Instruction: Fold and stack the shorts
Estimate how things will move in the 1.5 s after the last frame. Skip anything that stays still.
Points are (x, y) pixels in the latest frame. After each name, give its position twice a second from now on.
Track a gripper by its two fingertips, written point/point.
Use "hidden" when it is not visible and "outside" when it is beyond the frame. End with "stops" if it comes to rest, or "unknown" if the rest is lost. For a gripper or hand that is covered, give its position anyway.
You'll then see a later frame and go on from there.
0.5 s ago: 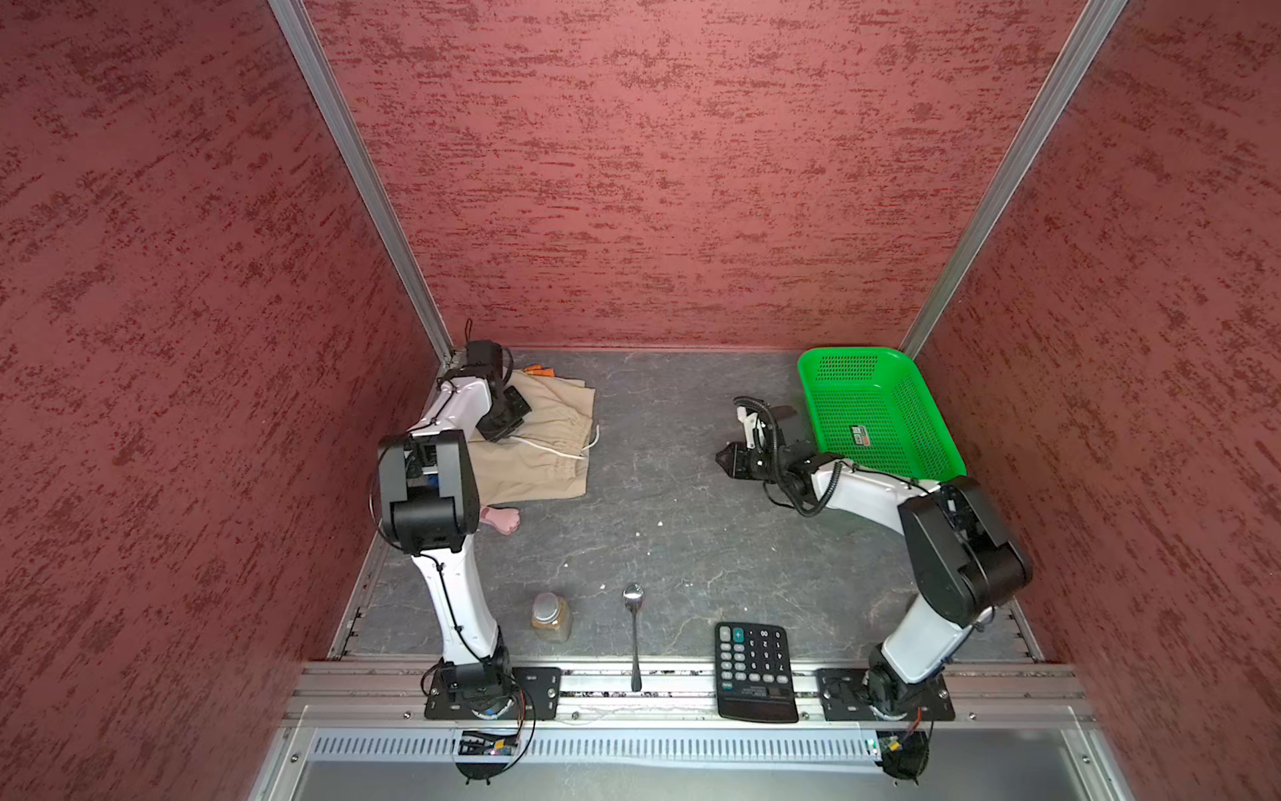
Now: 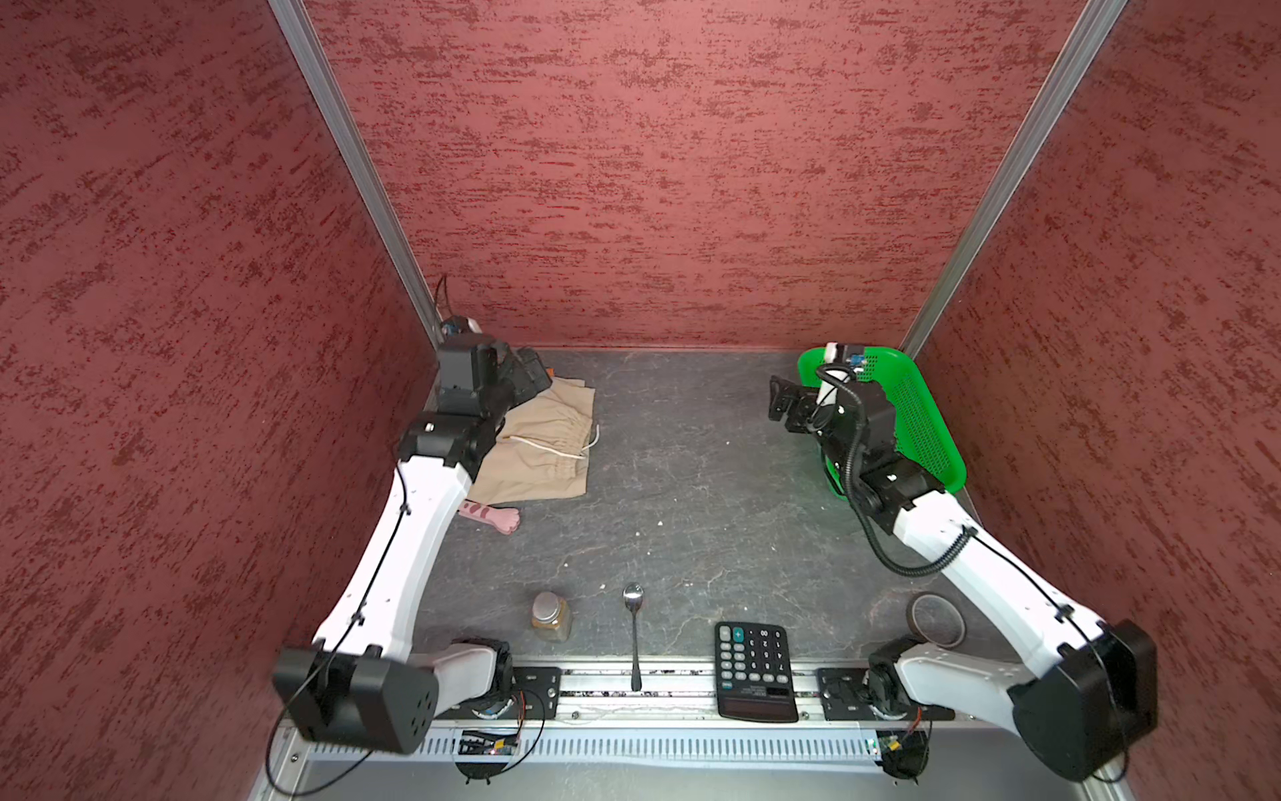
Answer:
robot's left gripper: (489, 384)/(537, 360) (495, 448)/(544, 434) (492, 451)/(540, 439) (480, 458)/(527, 448)
robot's right gripper: (773, 380)/(824, 386) (835, 432)/(890, 441) (849, 440)/(899, 454) (843, 446)/(892, 455)

